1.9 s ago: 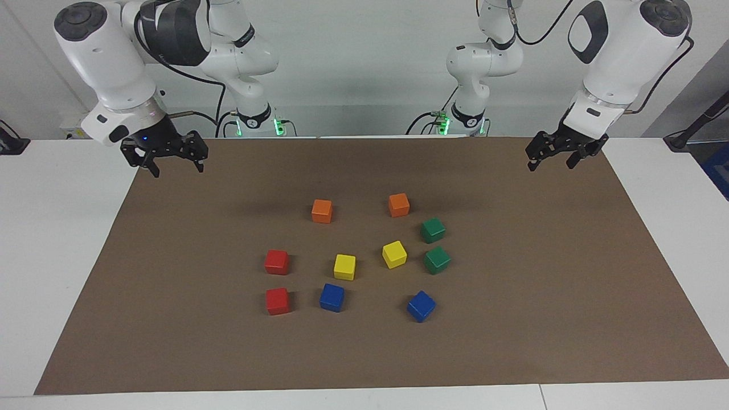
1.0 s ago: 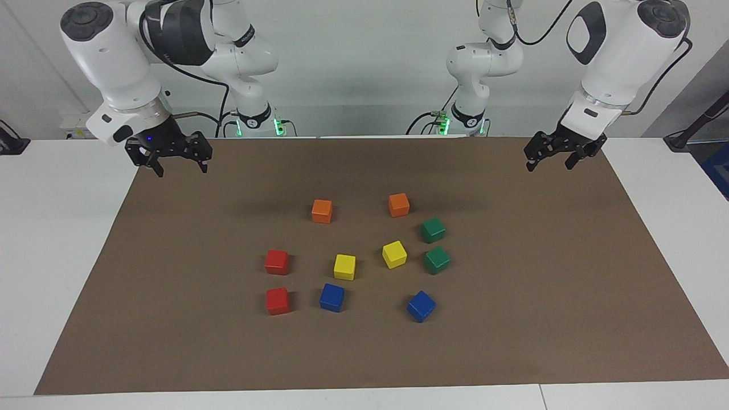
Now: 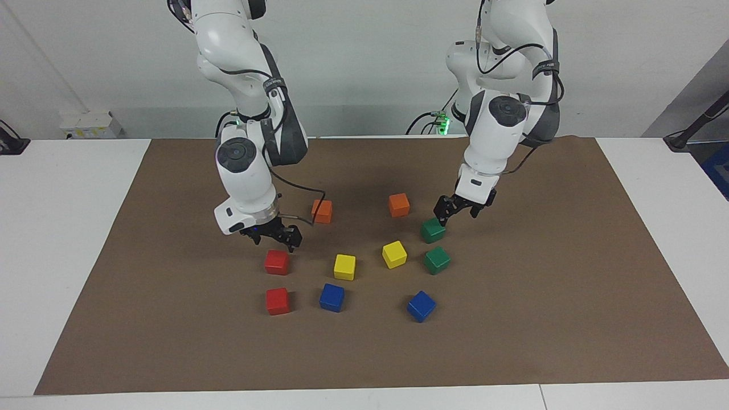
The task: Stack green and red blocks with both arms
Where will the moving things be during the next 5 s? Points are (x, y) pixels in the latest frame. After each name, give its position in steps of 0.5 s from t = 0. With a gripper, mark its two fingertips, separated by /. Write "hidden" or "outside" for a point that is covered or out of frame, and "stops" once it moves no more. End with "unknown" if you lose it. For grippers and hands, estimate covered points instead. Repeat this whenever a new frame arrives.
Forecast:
red block: (277, 262) (277, 262) (277, 262) (272, 263) (254, 261) (198, 251) (196, 259) stops
green block: (432, 230) (432, 230) (432, 230) (451, 230) (525, 232) (535, 239) stops
robot's left gripper: (445, 225)/(473, 217) (424, 231)/(450, 221) (422, 239)/(446, 229) (441, 240)/(456, 234) (522, 237)/(539, 236) (527, 246)/(545, 245) (525, 246)/(551, 245) (507, 260)/(534, 247) (446, 272)/(468, 253) (432, 273)/(455, 257) (430, 272)/(449, 259)
robot's right gripper: (258, 242)/(290, 249) (262, 252)/(293, 258) (263, 258)/(293, 263) (269, 261)/(286, 264) (251, 260)/(270, 261) (189, 249)/(209, 249) (188, 259)/(207, 258) (179, 258)/(212, 256) (168, 240)/(206, 237) (226, 264)/(263, 265) (256, 298)/(292, 299)

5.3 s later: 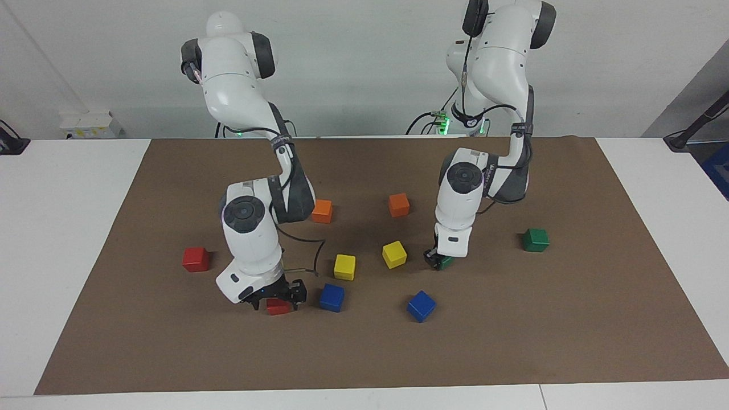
red block: (278, 301) (278, 301) (274, 301) (239, 281) (192, 242) (182, 236) (186, 242) (190, 248) (190, 252) stops
green block: (441, 257) (510, 231) (543, 225) (546, 230) stops
robot's left gripper: (438, 267)/(451, 258) (507, 233)/(525, 229) (537, 231)/(556, 230) (535, 236)/(553, 236) (534, 237)/(552, 237) (531, 237)/(553, 237) (532, 225)/(564, 226) (545, 202)/(579, 202) (544, 191)/(578, 188) (539, 187)/(573, 184) (537, 183)/(571, 180)
robot's right gripper: (258, 308)/(294, 308) (260, 307)/(294, 304) (267, 306)/(287, 304) (240, 292)/(261, 290) (181, 238)/(202, 236) (176, 242)/(196, 240) (179, 246)/(199, 244) (186, 254)/(205, 251) (184, 258)/(204, 255) (182, 260)/(202, 258) (175, 258)/(209, 254)

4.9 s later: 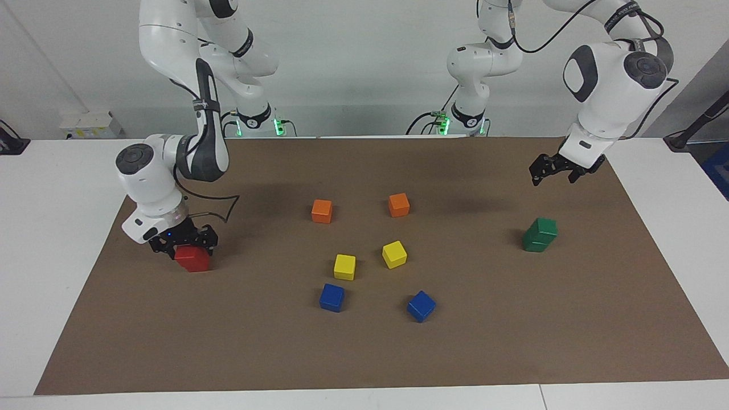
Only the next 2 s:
robot's left gripper: (537, 183)/(571, 179) (534, 184)/(568, 181) (530, 185)/(564, 182) (536, 181)/(571, 179) (544, 168)/(581, 165)
robot's right gripper: (175, 258)/(209, 254) (165, 242)/(201, 238) (151, 205)/(190, 201) (149, 184)/(190, 179) (150, 172)/(190, 166)

